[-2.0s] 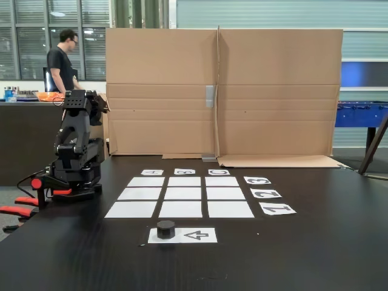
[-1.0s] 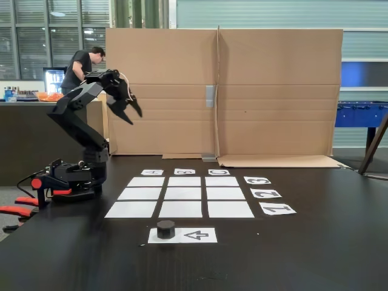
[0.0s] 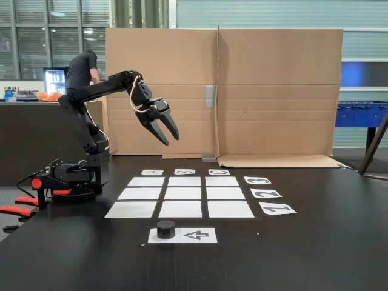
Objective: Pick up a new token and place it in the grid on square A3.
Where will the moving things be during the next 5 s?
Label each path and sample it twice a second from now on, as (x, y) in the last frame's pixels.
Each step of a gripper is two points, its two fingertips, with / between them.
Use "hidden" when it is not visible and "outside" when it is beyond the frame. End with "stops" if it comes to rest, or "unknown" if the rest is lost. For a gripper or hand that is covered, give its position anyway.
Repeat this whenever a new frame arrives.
robot gripper: (168, 145)/(178, 140) (162, 159)/(170, 155) (160, 177)/(166, 173) (159, 202)/(166, 202) (159, 215)/(169, 218) (159, 222)/(169, 227) (162, 227)/(171, 233) (163, 229)/(173, 236) (163, 229)/(170, 235) stops

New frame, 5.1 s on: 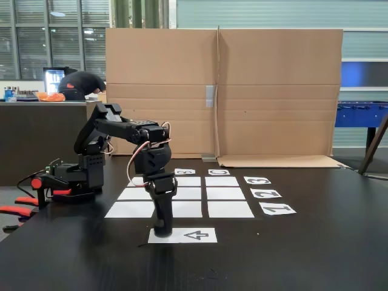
black cylindrical token: (163, 228) (176, 199) (190, 168) (191, 143) (176, 137) (163, 136) (156, 146) (150, 157) (148, 168) (147, 175) (147, 177)
robot gripper: (160, 227)/(168, 233) (171, 199)/(182, 202) (185, 170)/(197, 170) (187, 147)/(198, 143) (171, 140)/(184, 136) (159, 140)/(171, 134) (151, 149)/(163, 145) (145, 160)/(157, 157) (143, 170)/(155, 168) (141, 177)/(153, 176) (141, 178)/(153, 177)

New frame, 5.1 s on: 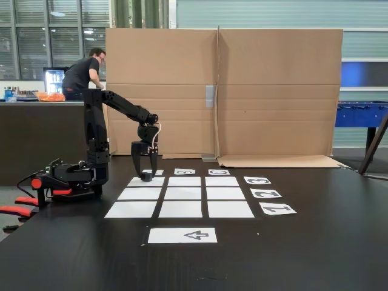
robot gripper: (141, 178)/(153, 178) (141, 178)/(153, 178) (140, 179)/(155, 179) (140, 178)/(159, 176) (140, 172)/(161, 169) (141, 155)/(160, 149) (136, 130)/(152, 120) (122, 106)/(132, 92) (106, 106)/(114, 91) (96, 111)/(102, 99) (92, 116)/(98, 105)

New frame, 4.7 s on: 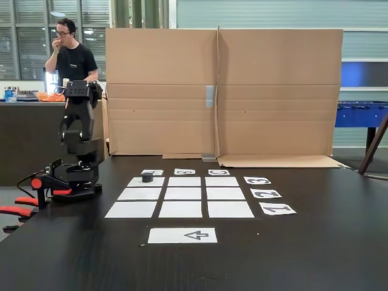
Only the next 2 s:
robot gripper: (93, 113)/(98, 102) (92, 117)/(98, 107) (94, 120)/(99, 113) (95, 122)/(100, 117) (96, 124)/(101, 119)

